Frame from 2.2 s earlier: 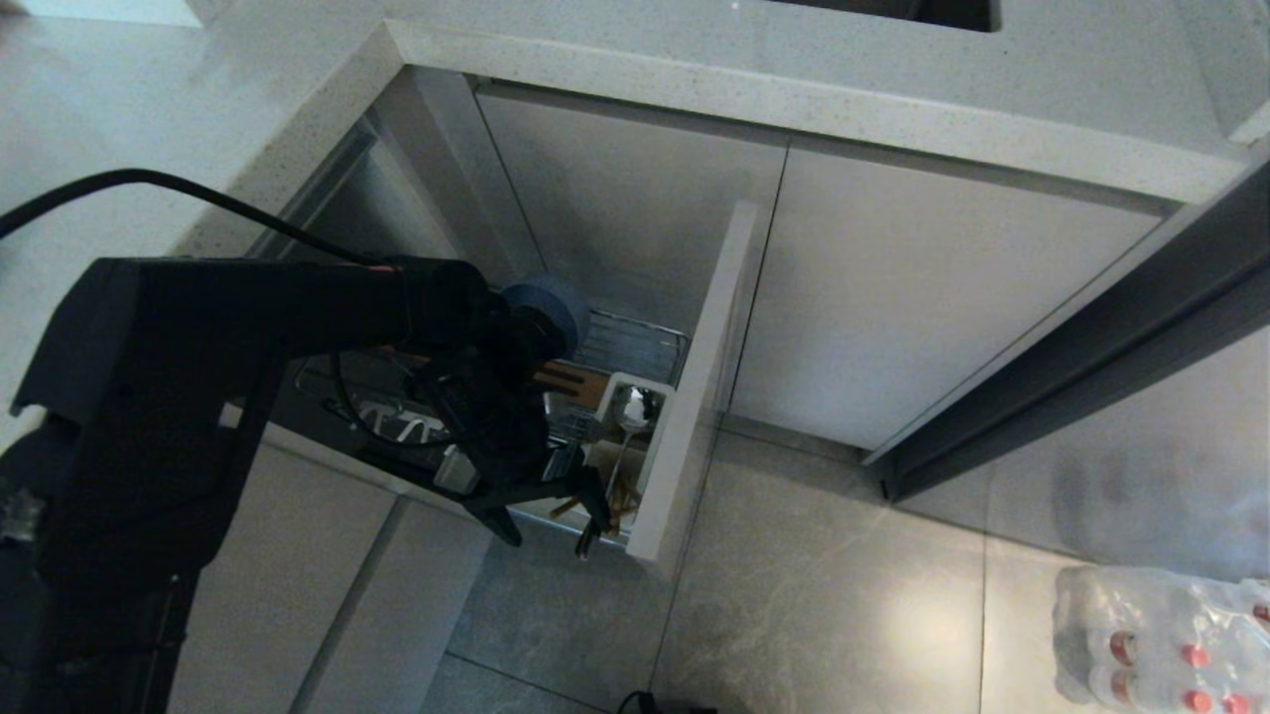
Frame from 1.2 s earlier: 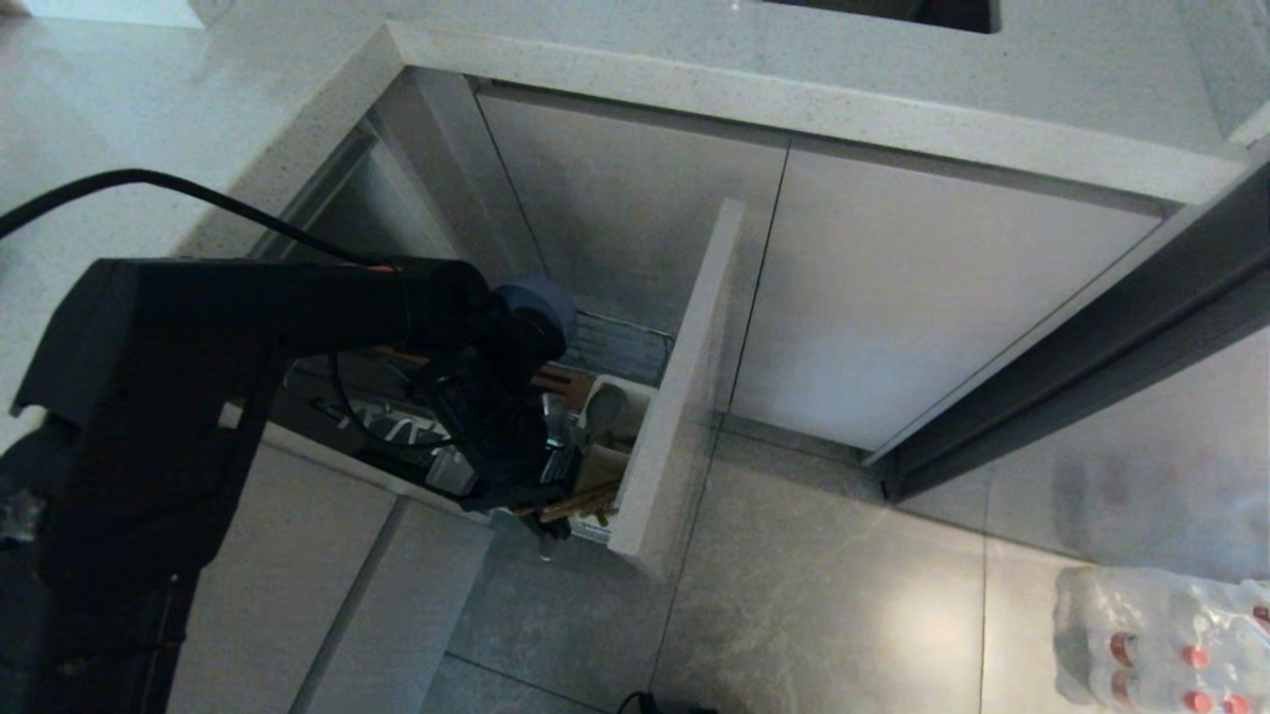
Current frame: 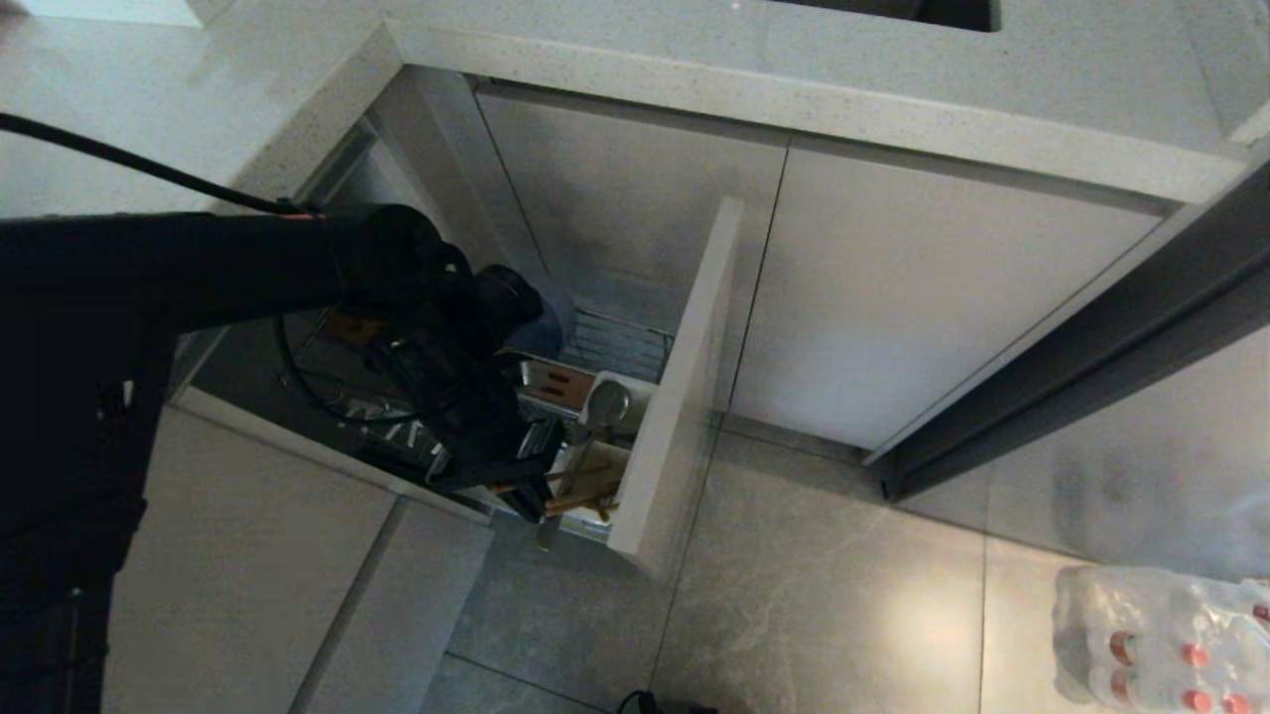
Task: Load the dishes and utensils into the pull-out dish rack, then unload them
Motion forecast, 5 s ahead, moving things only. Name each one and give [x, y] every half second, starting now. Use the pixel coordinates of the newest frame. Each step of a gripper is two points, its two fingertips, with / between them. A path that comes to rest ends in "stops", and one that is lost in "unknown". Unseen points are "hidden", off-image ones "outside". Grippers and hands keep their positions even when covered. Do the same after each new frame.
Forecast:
wooden chopstick: [542, 476] [532, 467] [522, 458] [505, 449] [482, 427] [453, 400] [375, 350] [208, 261] [60, 131] hidden hidden
robot's left gripper: [541, 513]/[548, 512] [532, 499]/[539, 497] [521, 484]/[529, 483] [510, 467]/[517, 466] [492, 446]/[499, 445] [458, 421]/[466, 419] [376, 374]/[384, 372] [163, 314]/[169, 309] outside outside outside

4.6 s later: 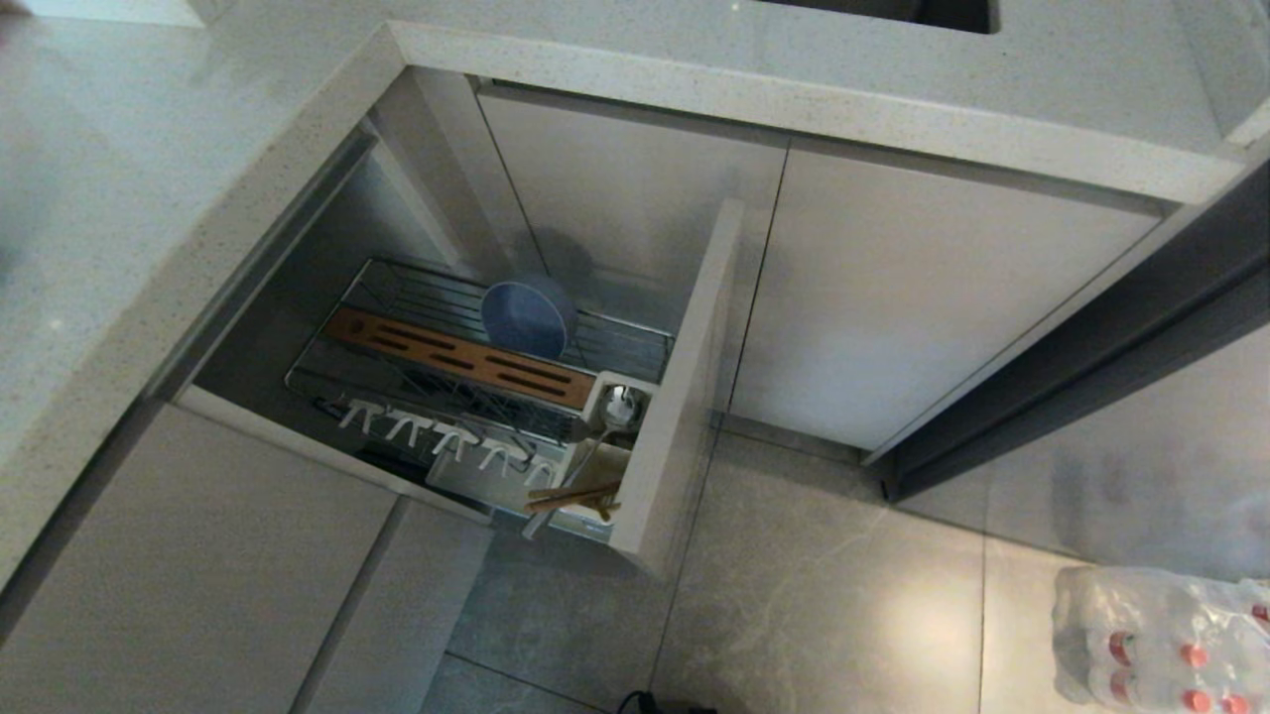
robot's left gripper: outside outside outside outside outside outside outside outside [5, 161]/[11, 152] [51, 174]/[57, 166] [53, 179]/[59, 171]

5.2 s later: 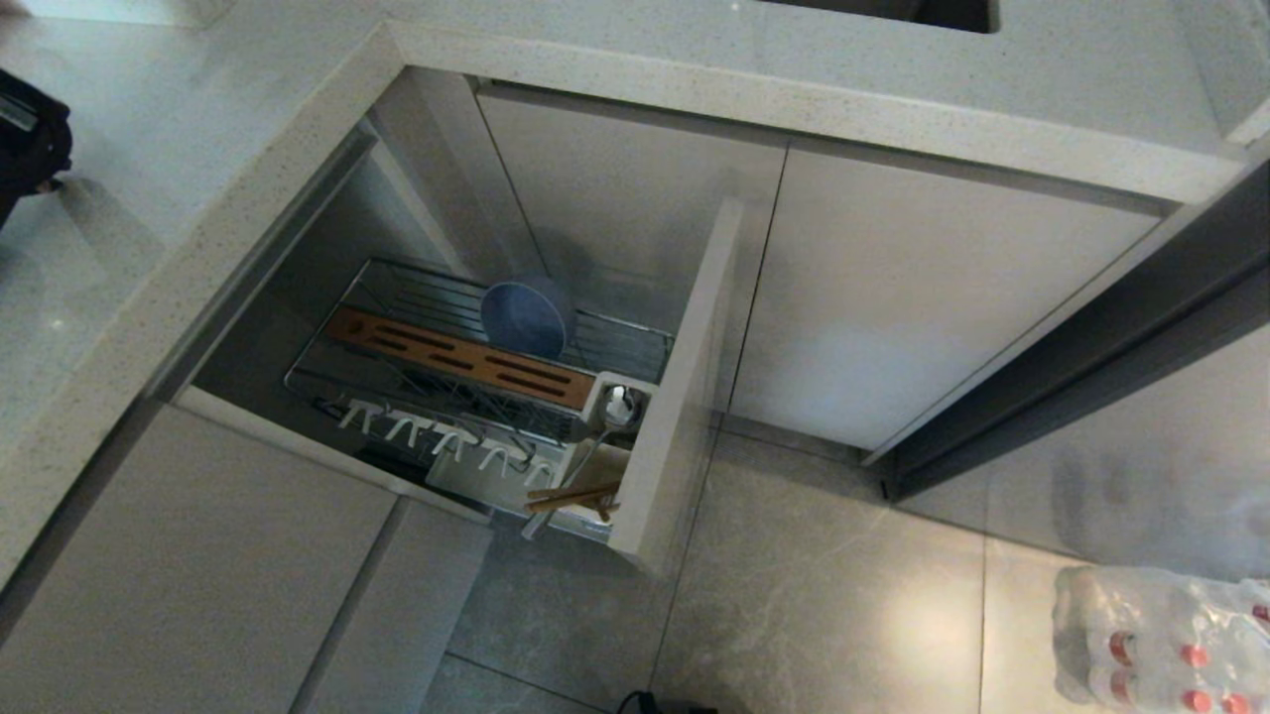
wooden chopstick: [14, 133] [59, 153] [53, 158] [52, 159] [52, 159] [52, 159] [52, 159] hidden hidden [52, 159] [52, 159]
robot's left gripper: [50, 177]/[56, 169] [13, 188]/[57, 128] outside outside outside outside [211, 284]/[212, 281] [396, 424]/[398, 423] [477, 452]/[479, 451] [513, 468]/[515, 468] [530, 485]/[532, 485]

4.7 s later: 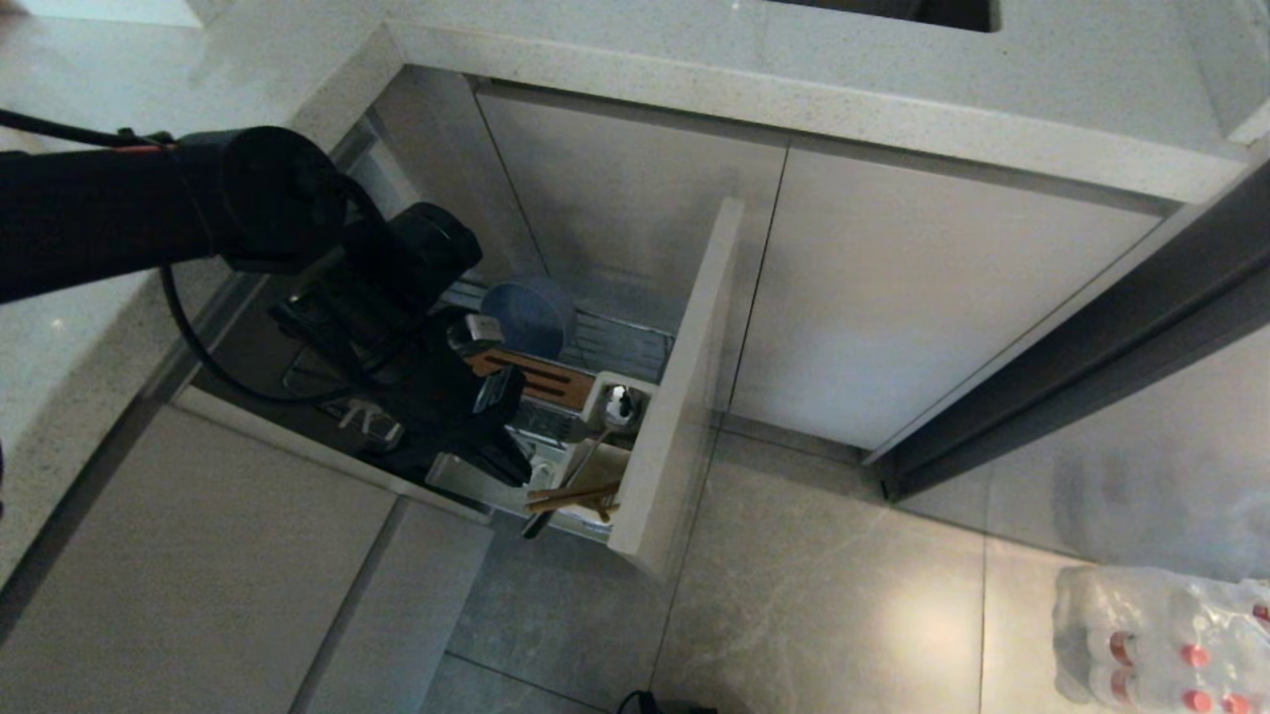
robot's left gripper: [521, 478]/[523, 477] [531, 487]/[533, 486] [504, 497]/[552, 483] [497, 528]/[574, 506] [487, 555]/[578, 534] [489, 572]/[585, 552] [496, 582]/[592, 563] [497, 585]/[593, 566] [520, 578]/[570, 568] [540, 575]/[553, 572] [534, 556]/[547, 553]

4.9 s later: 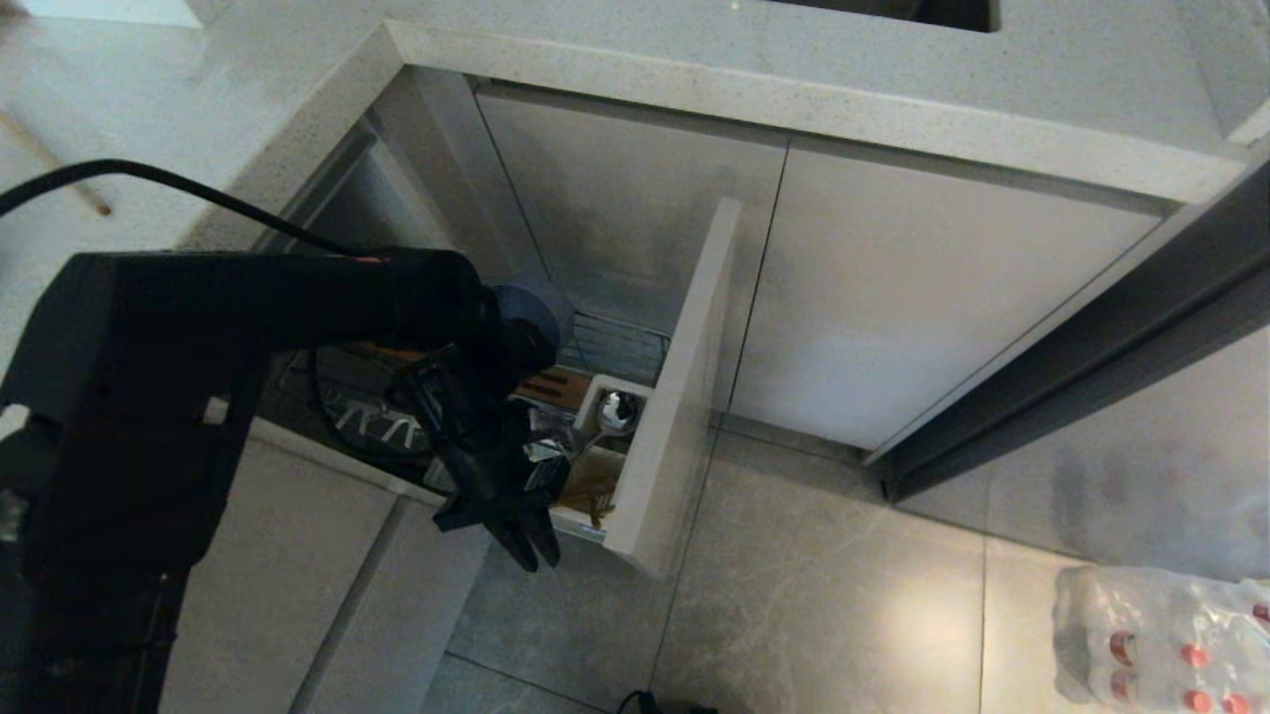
wooden chopstick: [562, 488] [550, 475] [538, 462] [522, 450] [498, 436] [462, 414] [409, 373] [339, 310] [200, 182] [69, 71] hidden
wooden chopstick: [562, 494] [550, 482] [538, 470] [521, 458] [496, 444] [460, 425] [407, 387] [339, 328] [205, 207] [79, 103] hidden
robot's left gripper: [537, 565]/[550, 562] [525, 541]/[538, 538] [515, 521]/[529, 517] [508, 508]/[522, 504] [485, 494]/[500, 490] [454, 477]/[469, 472] [404, 448]/[419, 443] [319, 402]/[334, 397] [166, 303]/[177, 295] outside outside

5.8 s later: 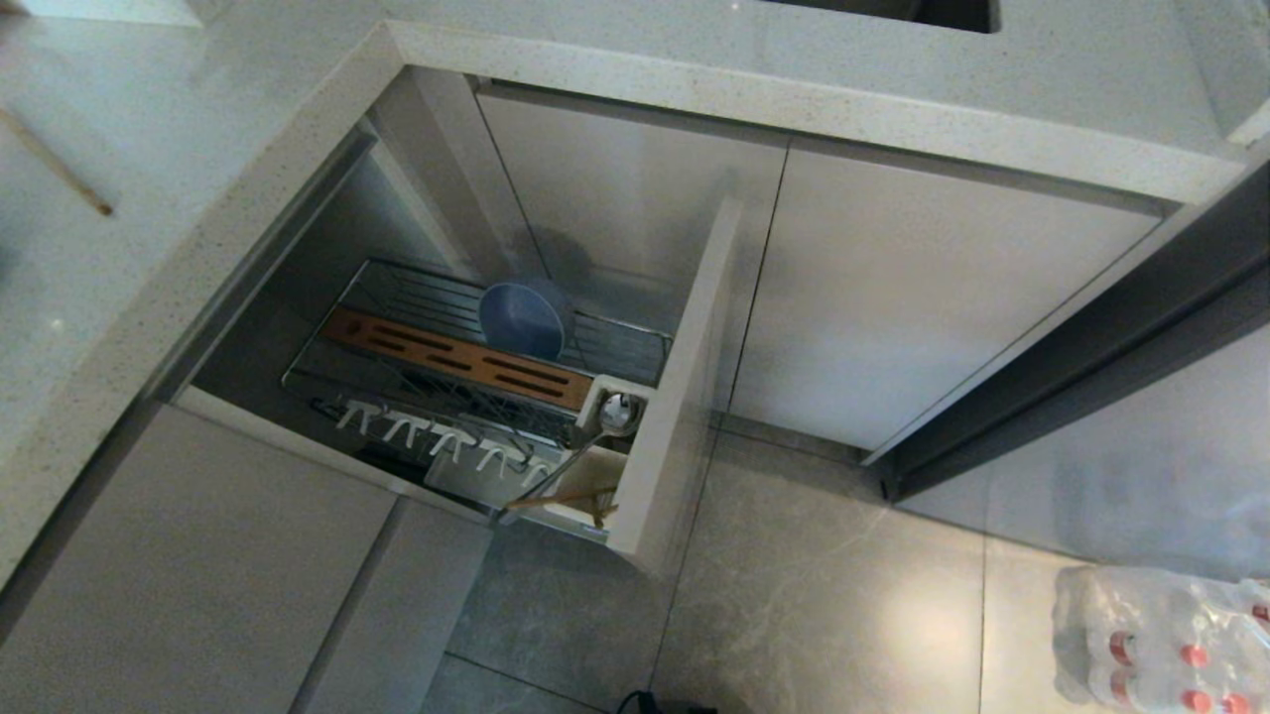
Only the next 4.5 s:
wooden chopstick: hidden hidden [34, 145] [46, 147] [54, 150] [61, 151] [73, 146] stops
robot's left gripper: outside outside [13, 163]/[35, 154] [33, 175]/[54, 166] [46, 183]/[66, 175] [23, 197]/[90, 171] outside/[86, 138] outside outside [98, 162]/[100, 158]

